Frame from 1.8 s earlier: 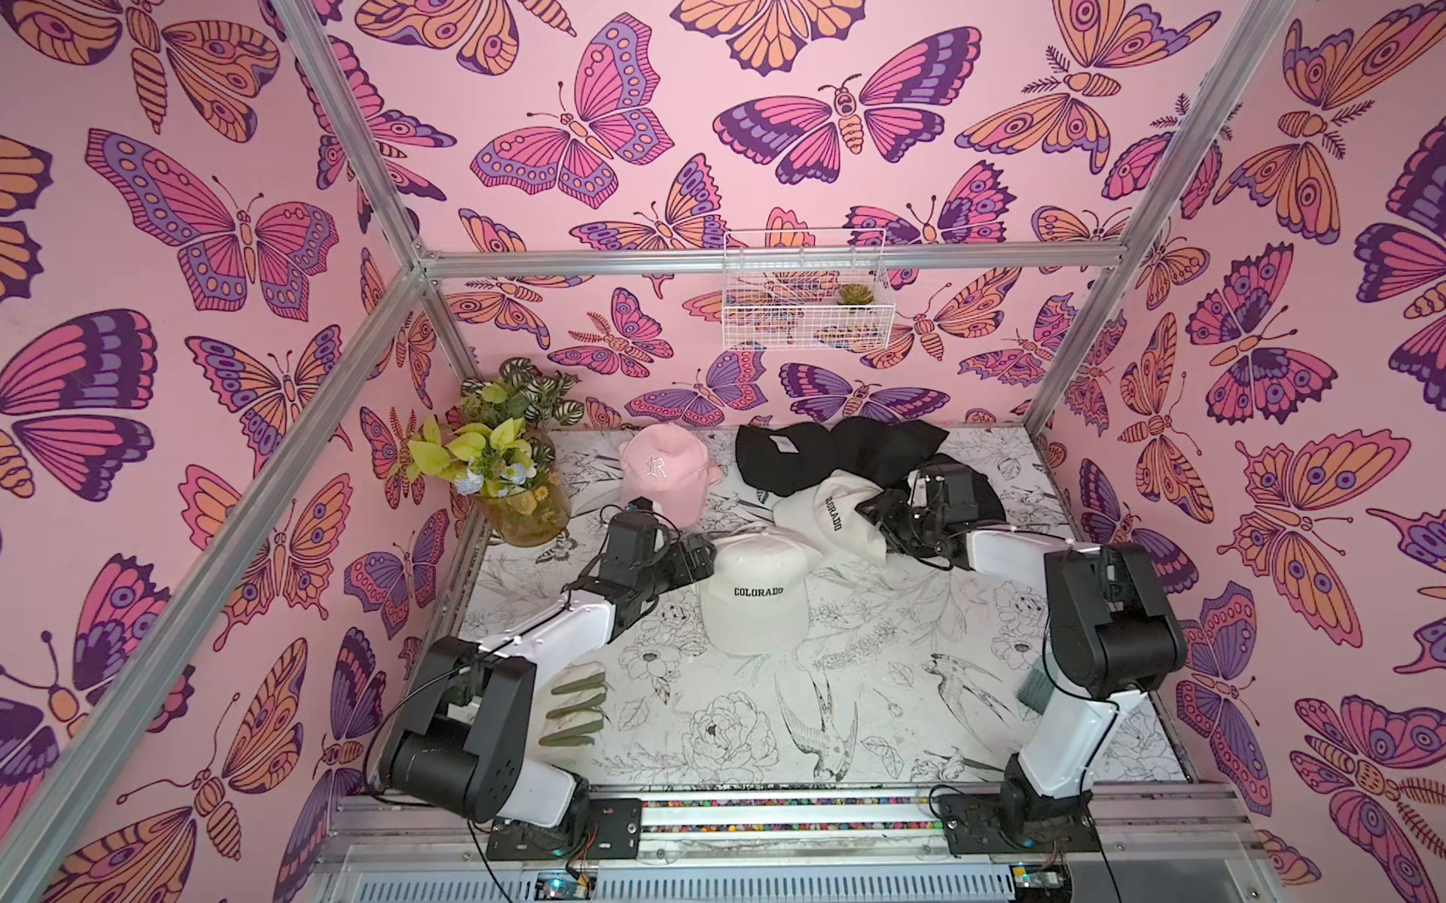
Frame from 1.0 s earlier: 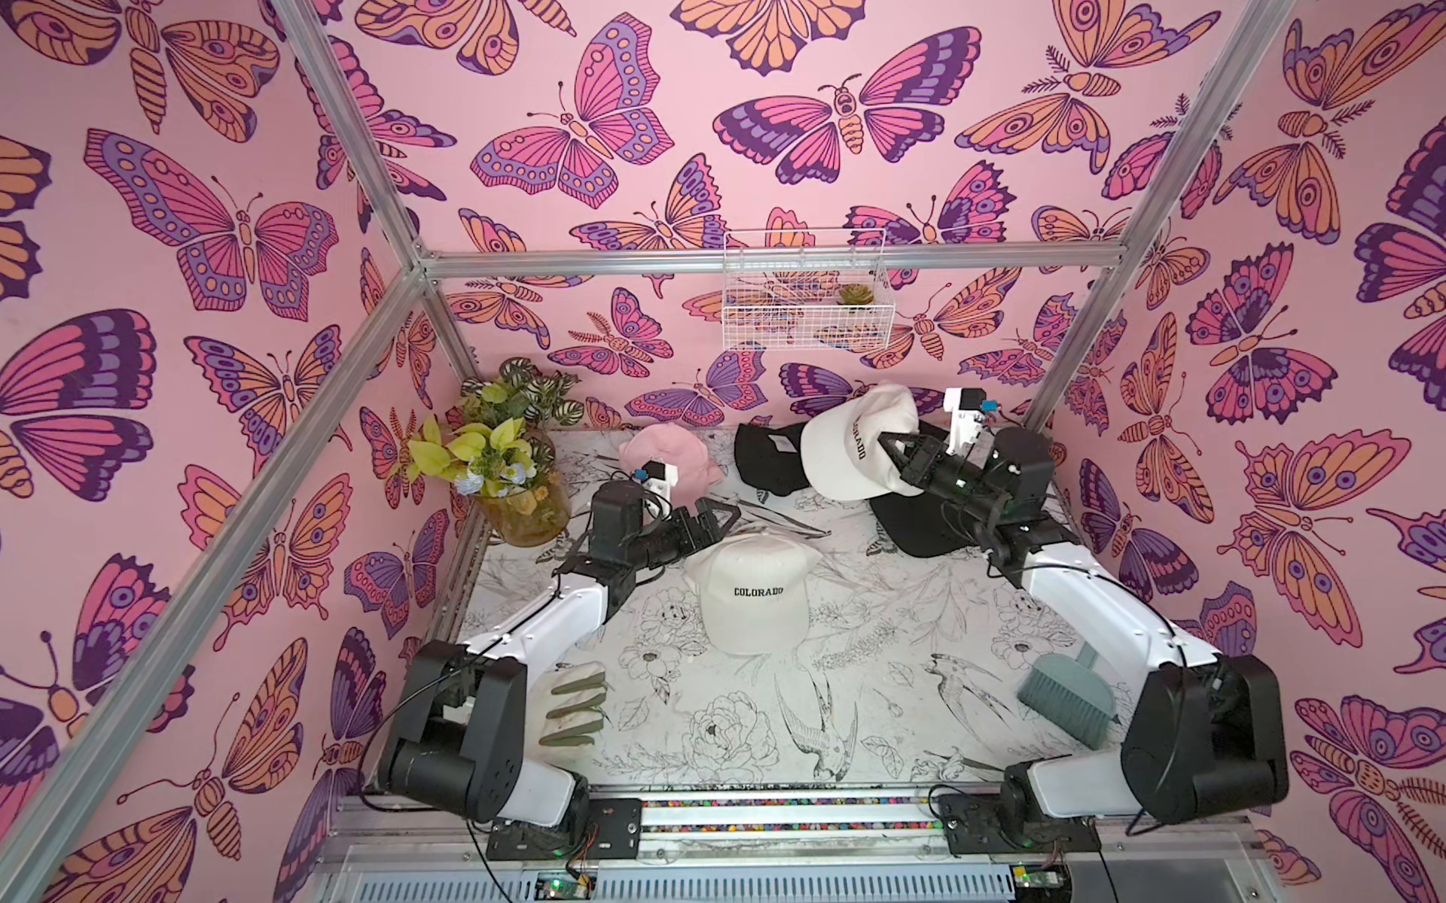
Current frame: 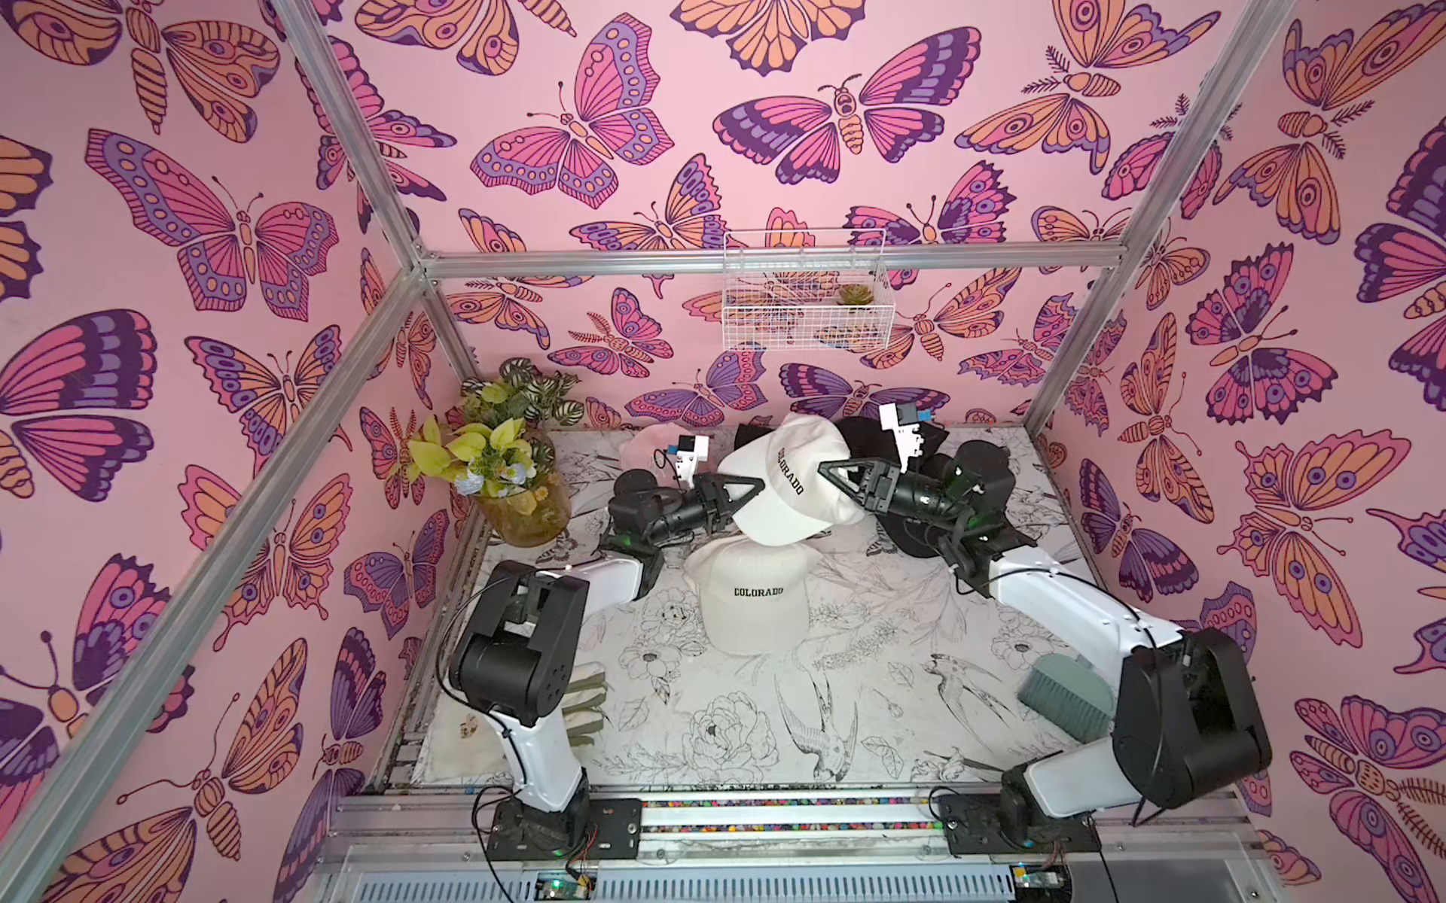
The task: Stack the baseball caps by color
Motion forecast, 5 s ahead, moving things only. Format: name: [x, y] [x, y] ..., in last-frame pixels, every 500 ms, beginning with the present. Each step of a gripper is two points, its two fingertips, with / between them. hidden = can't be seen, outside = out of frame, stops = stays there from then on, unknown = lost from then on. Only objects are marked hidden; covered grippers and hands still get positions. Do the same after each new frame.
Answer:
white Colorado cap: [786, 479] [789, 491] [789, 498] [789, 506] [787, 509] [786, 509] [784, 510] [785, 508] [831, 543] [822, 595] [822, 632]
robot's left gripper: [763, 486]/[764, 484] [760, 490]/[760, 489] [762, 489]/[762, 488] [762, 505]/[762, 504] [753, 510]/[754, 509] [753, 510]/[754, 509] [753, 510]/[754, 509] [745, 510]/[749, 505] [695, 507]/[719, 497] [694, 485]/[728, 496] [747, 515]/[758, 557]
robot's right gripper: [822, 466]/[822, 466] [839, 486]/[858, 496] [842, 464]/[849, 486] [834, 449]/[828, 470] [834, 452]/[826, 467] [830, 470]/[831, 480] [829, 481]/[831, 485] [830, 483]/[831, 483] [834, 504]/[835, 502] [829, 581]/[828, 576] [831, 660]/[829, 654]

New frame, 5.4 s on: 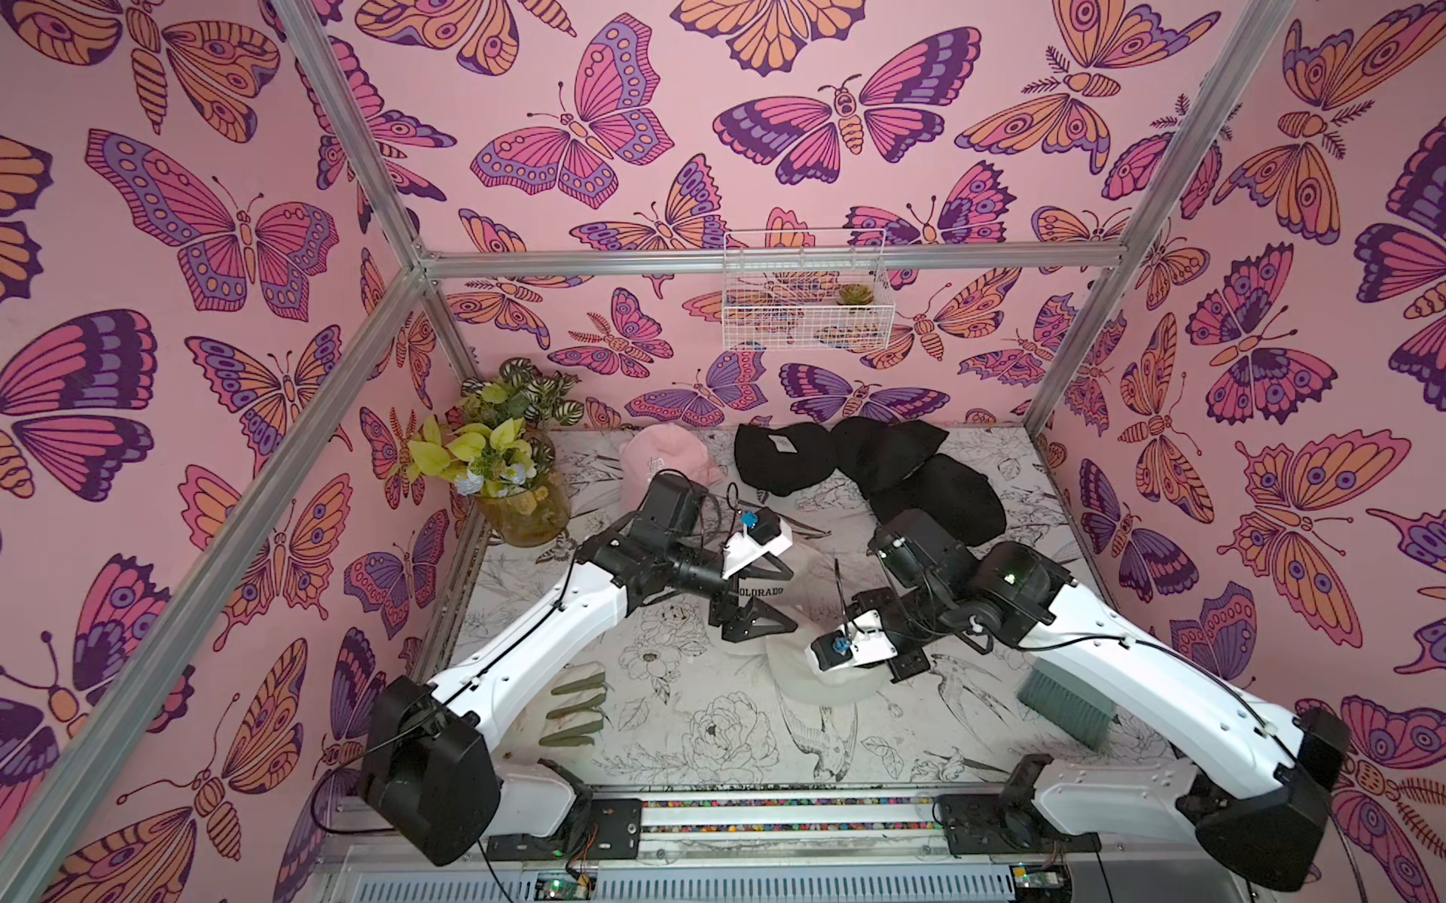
white Colorado cap: [827, 639] [825, 641] [820, 634] [805, 628] [787, 636] [782, 621] [773, 608] [756, 601] [754, 590] stops
robot's left gripper: [791, 577]/[795, 627] [790, 593]/[792, 637] [792, 596]/[793, 640] [787, 613]/[788, 615] [770, 592]/[771, 594] [759, 582]/[760, 584] [749, 562]/[750, 563] [724, 546]/[725, 547] [711, 534]/[712, 535] [666, 534]/[700, 542] [651, 589]/[693, 583]
robot's right gripper: [836, 663]/[834, 658] [833, 661]/[830, 656] [827, 656]/[825, 650] [821, 647]/[818, 642] [836, 653]/[832, 638] [846, 637]/[846, 636] [832, 603]/[832, 603] [803, 550]/[803, 549] [789, 526]/[789, 526] [778, 535]/[814, 516] [797, 575]/[836, 568]

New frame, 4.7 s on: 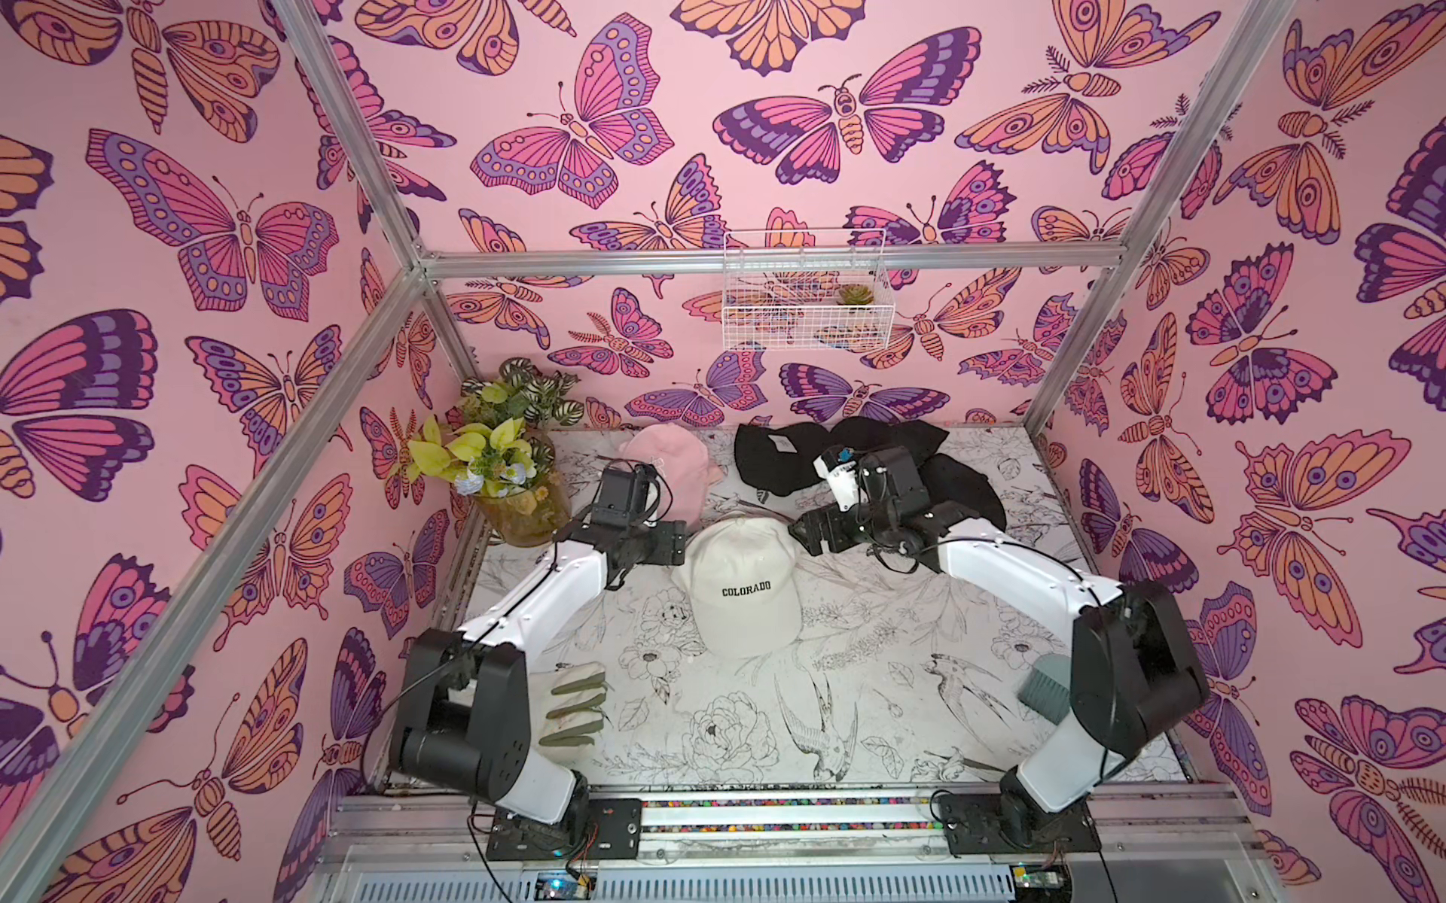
white Colorado cap: [743, 587] [743, 587] [743, 587] [743, 587] [743, 587] [748, 583] [756, 578] [775, 569] [791, 534] [795, 495] [783, 469]
white Colorado cap: [743, 589] [743, 589] [743, 589] [743, 589] [743, 589] [748, 586] [756, 582] [775, 573] [791, 538] [802, 515] hidden
black cap with white patch: [786, 456] [786, 456] [786, 456] [784, 456] [793, 454] [871, 461] [934, 500] [944, 503] [944, 509] [942, 515] [937, 520]
robot's left gripper: [638, 538]/[684, 540] [664, 617]/[703, 608] [675, 608]/[711, 599] [677, 603]/[711, 593] [681, 601]/[714, 592] [687, 598]/[718, 589] [701, 589]/[731, 581] [719, 583]/[750, 577] [743, 556]/[774, 550] [744, 507]/[777, 501] [738, 503]/[771, 496]
robot's right gripper: [790, 528]/[832, 513] [792, 590]/[830, 584] [785, 522]/[823, 521] [767, 451]/[802, 452] [793, 469]/[794, 469] [901, 469]/[904, 469] [928, 513]/[985, 520] [835, 556]/[871, 565] [816, 568]/[855, 577] [799, 505]/[840, 515] [798, 469]/[836, 478]

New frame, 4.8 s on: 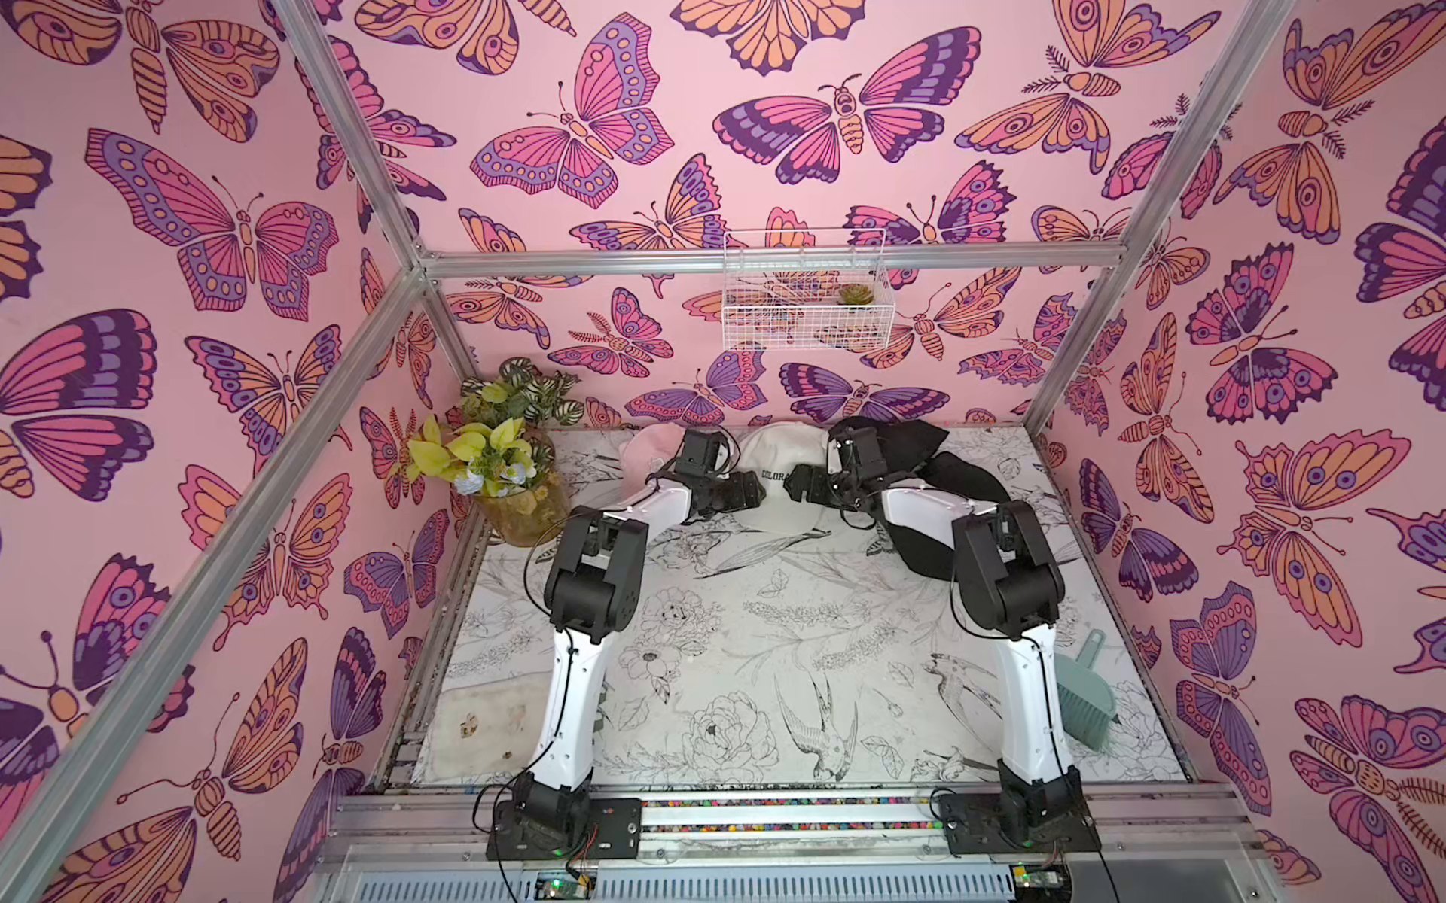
black cap with white patch: [938, 519] [936, 521] [935, 521] [933, 517] [896, 513] [874, 511] [861, 514] [851, 529] [841, 546] [831, 563] [832, 563]
robot's left gripper: [736, 501]/[768, 494] [732, 509]/[771, 500] [716, 517]/[761, 505] [715, 518]/[759, 506] [730, 524]/[769, 514] [737, 532]/[777, 549] [766, 540]/[798, 576] [813, 537]/[814, 538] [789, 547]/[790, 550] [778, 567]/[779, 570] [780, 573]/[780, 575]
robot's right gripper: [786, 479]/[824, 488] [839, 479]/[883, 485] [909, 522]/[963, 517] [934, 524]/[936, 524] [897, 523]/[899, 524] [872, 533]/[872, 535] [858, 534]/[859, 537] [856, 516]/[857, 545] [890, 453]/[937, 448] [831, 552]/[846, 508] [803, 589]/[811, 548]

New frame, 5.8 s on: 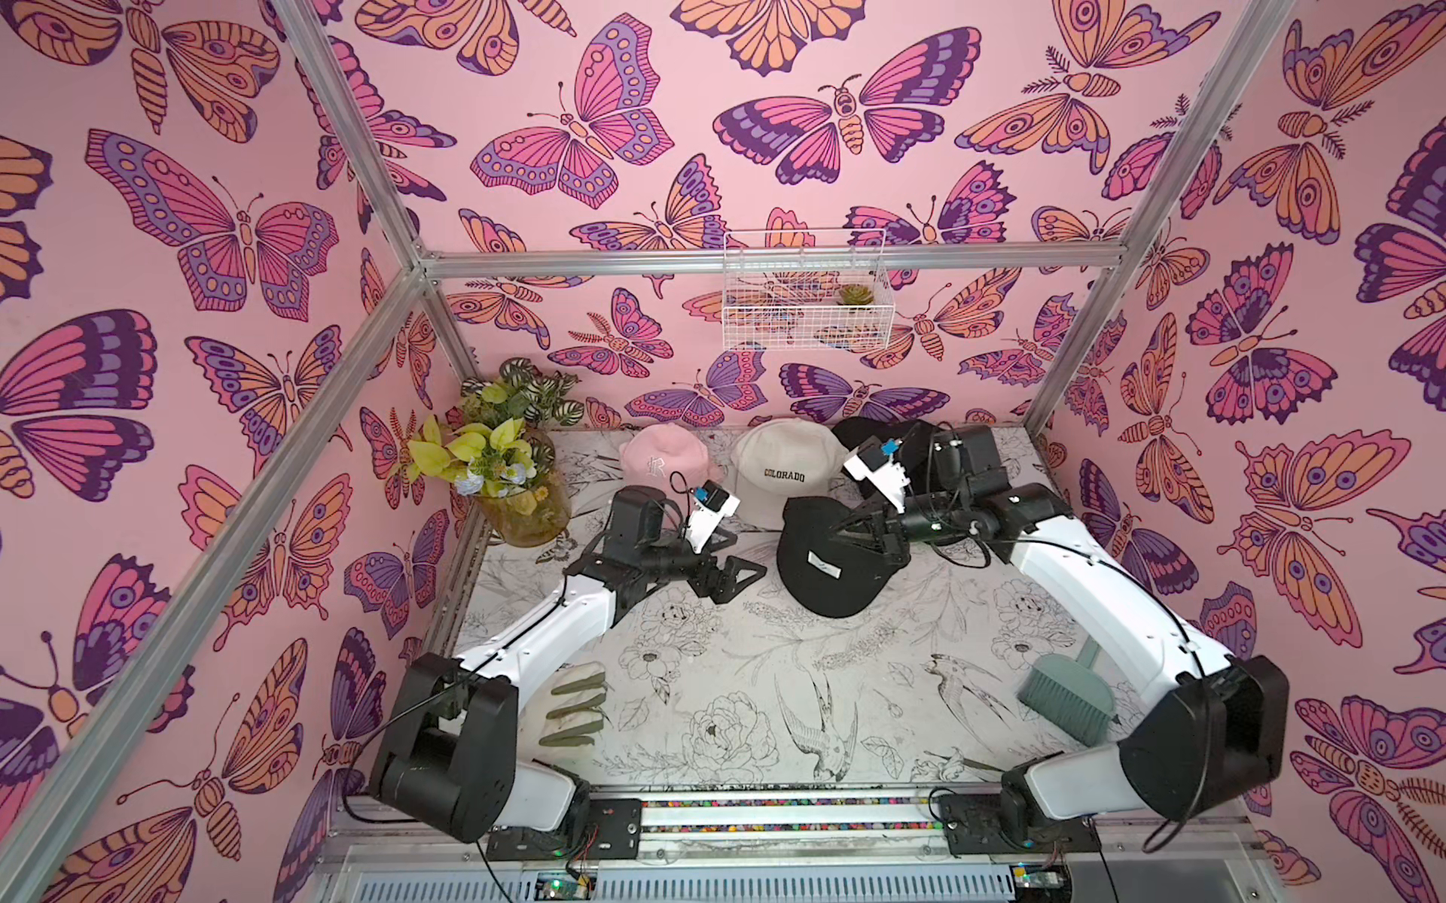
black cap with white patch: [838, 555] [831, 543] [824, 531] [817, 526] [812, 532] [813, 542] [818, 560] [797, 632] [782, 618] [779, 610] [775, 603]
robot's left gripper: [737, 540]/[766, 571] [754, 555]/[775, 557] [769, 545]/[770, 545] [758, 551]/[759, 550] [753, 558]/[754, 558] [752, 561]/[753, 561] [706, 566]/[733, 557] [640, 569]/[687, 550] [641, 575]/[688, 556] stops
robot's right gripper: [827, 533]/[827, 532] [829, 502]/[829, 501] [824, 496]/[826, 494] [822, 502]/[827, 496] [825, 504]/[828, 499] [821, 506]/[823, 505] [815, 539]/[815, 537] [789, 594]/[790, 592] [765, 567]/[766, 566] [763, 551]/[765, 549] [760, 506]/[791, 490]

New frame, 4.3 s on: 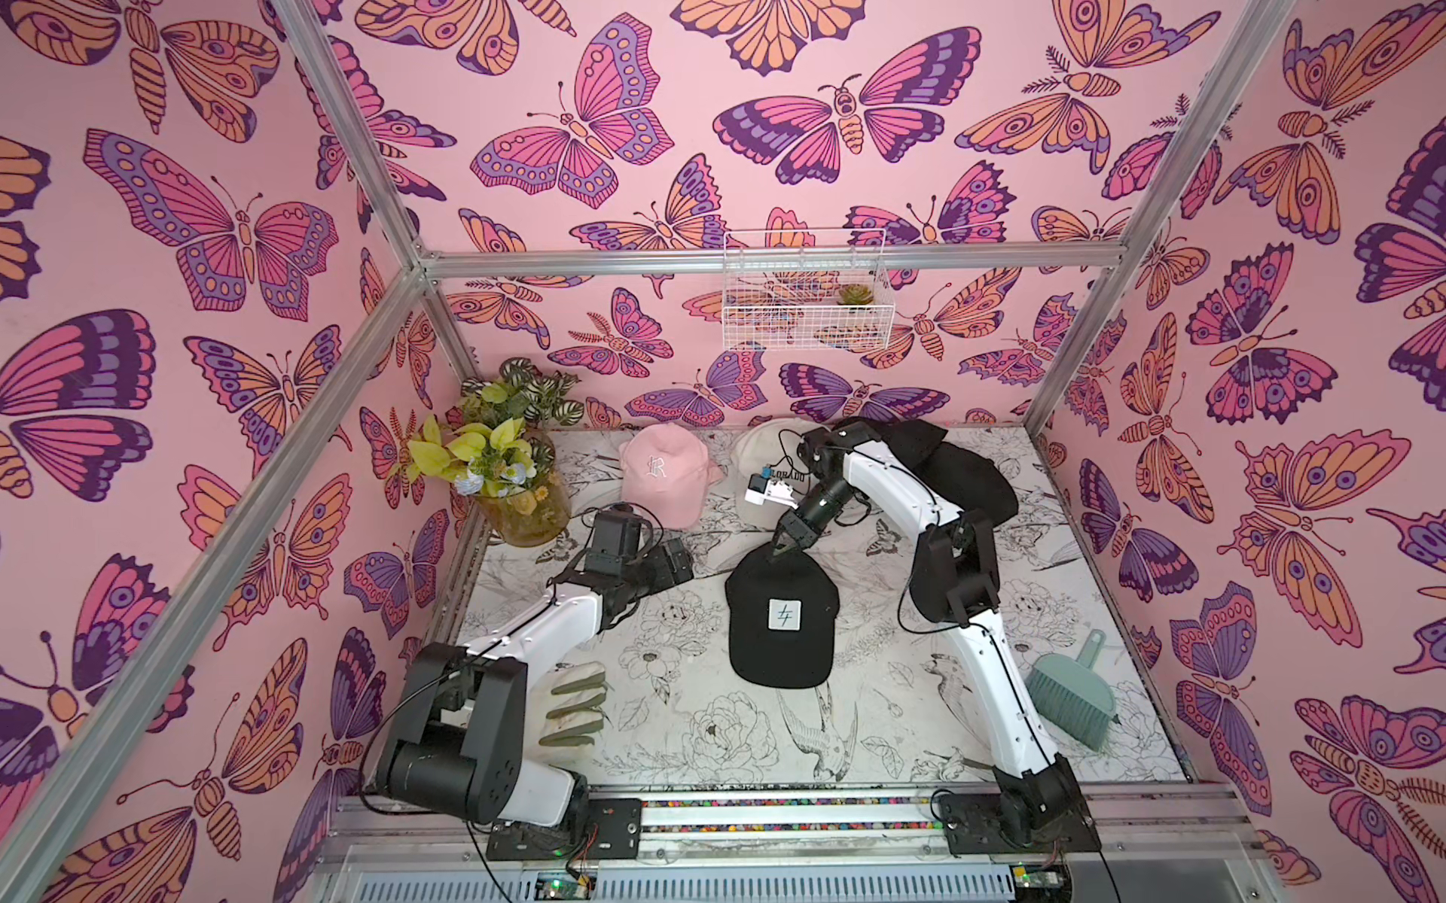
plain black cap: [949, 492] [949, 492] [949, 492] [953, 492] [965, 481] [976, 470] [955, 455] [886, 436] [843, 429] [824, 442] [816, 454]
robot's left gripper: [643, 577]/[690, 558] [644, 578]/[691, 560] [651, 582]/[697, 563] [652, 580]/[697, 559] [655, 578]/[699, 557] [662, 578]/[705, 557] [730, 548]/[764, 529] [769, 513]/[795, 493] [786, 473]/[802, 458] [773, 450]/[774, 449] [759, 463]/[759, 461]
robot's right gripper: [766, 559]/[767, 558] [752, 533]/[768, 521] [858, 467]/[901, 472] [991, 472]/[1030, 499] [967, 461]/[989, 484] [975, 463]/[975, 464] [995, 424]/[996, 426] [918, 406]/[918, 407] [880, 402]/[880, 403] [878, 413]/[879, 420] [905, 422]/[915, 447]

